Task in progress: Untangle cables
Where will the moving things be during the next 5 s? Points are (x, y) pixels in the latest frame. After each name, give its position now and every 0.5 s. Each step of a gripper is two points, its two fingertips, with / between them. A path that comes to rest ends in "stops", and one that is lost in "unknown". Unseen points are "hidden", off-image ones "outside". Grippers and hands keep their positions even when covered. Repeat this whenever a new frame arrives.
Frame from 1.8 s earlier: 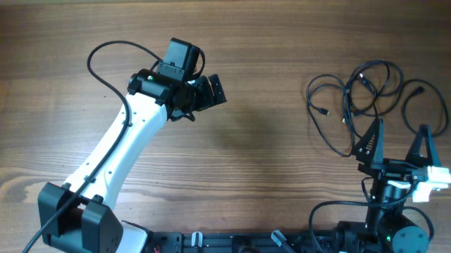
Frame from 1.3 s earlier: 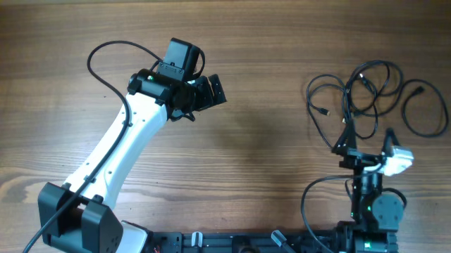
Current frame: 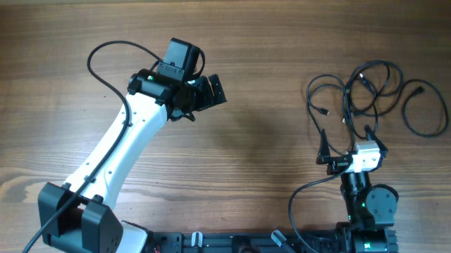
robot's left gripper: (190, 107)/(222, 95) (190, 107)/(222, 95) (190, 107)/(222, 95) (190, 107)/(222, 95) (190, 107)/(222, 95) (180, 99)/(215, 87) (169, 116)/(199, 105) (157, 121)/(182, 110) (155, 138)/(179, 127) (153, 144)/(177, 134) (140, 141)/(167, 134)

